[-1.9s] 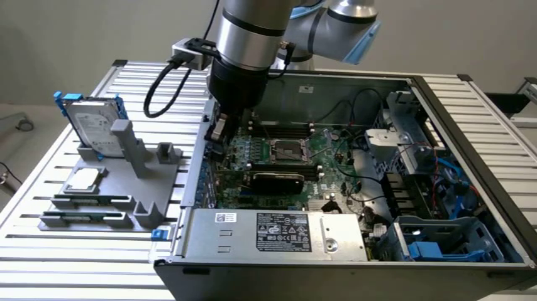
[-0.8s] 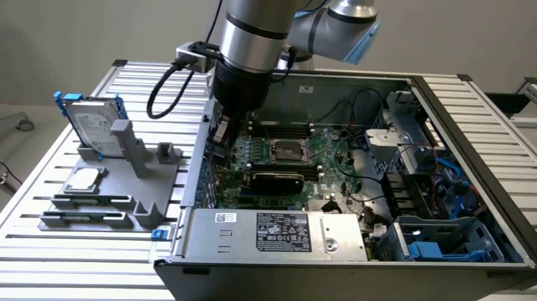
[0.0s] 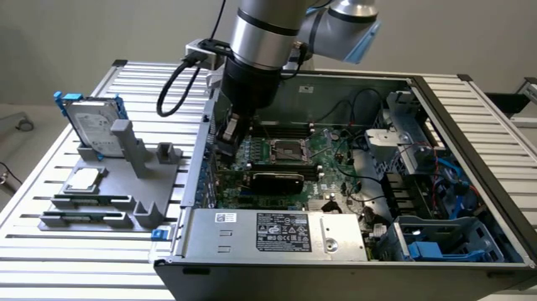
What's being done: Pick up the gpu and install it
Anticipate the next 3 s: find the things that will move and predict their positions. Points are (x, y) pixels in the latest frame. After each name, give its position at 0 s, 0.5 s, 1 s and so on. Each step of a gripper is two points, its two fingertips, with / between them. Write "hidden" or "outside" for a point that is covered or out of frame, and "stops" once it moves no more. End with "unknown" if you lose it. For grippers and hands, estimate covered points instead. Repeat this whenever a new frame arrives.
gripper: (227, 161)/(227, 161) (233, 160)/(233, 160) (239, 161)/(239, 161) (249, 162)/(249, 163) stops

